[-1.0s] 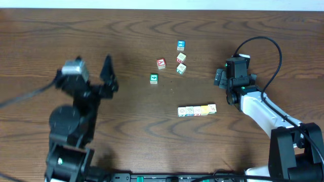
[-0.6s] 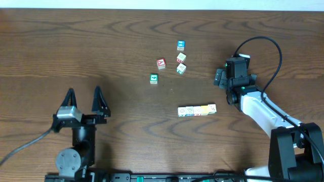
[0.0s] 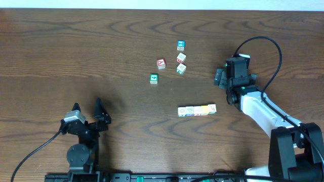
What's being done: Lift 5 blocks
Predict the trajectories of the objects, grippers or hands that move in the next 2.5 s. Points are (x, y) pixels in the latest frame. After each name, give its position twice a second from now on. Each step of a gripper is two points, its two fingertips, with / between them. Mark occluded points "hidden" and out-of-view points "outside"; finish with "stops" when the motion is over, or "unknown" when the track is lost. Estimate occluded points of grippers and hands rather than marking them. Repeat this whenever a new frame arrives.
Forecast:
robot's right gripper: (222, 73)/(246, 77) (222, 73)/(246, 77) (227, 75)/(253, 80) (244, 95)/(271, 101) (238, 102)/(265, 105) (236, 103)/(263, 104)

